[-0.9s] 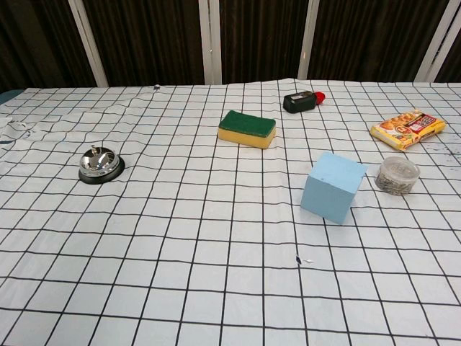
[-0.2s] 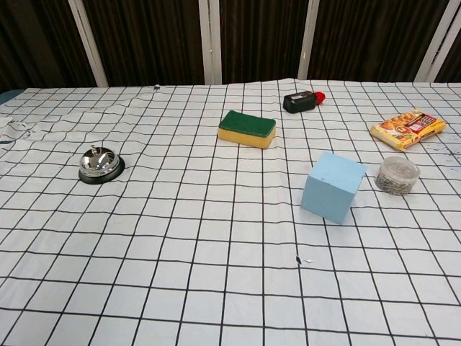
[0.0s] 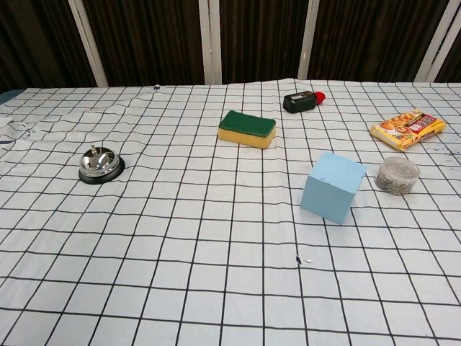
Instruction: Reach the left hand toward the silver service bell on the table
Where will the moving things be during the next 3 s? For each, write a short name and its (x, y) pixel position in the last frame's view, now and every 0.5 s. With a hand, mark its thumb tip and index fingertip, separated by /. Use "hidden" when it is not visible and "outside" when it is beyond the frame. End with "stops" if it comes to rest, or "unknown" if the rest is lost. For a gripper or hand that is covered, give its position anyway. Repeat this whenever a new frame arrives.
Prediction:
left robot hand: outside outside (23, 133)/(64, 102) (65, 145)/(100, 115) (95, 167)/(127, 140) (101, 166)/(133, 139) (20, 88)/(48, 52)

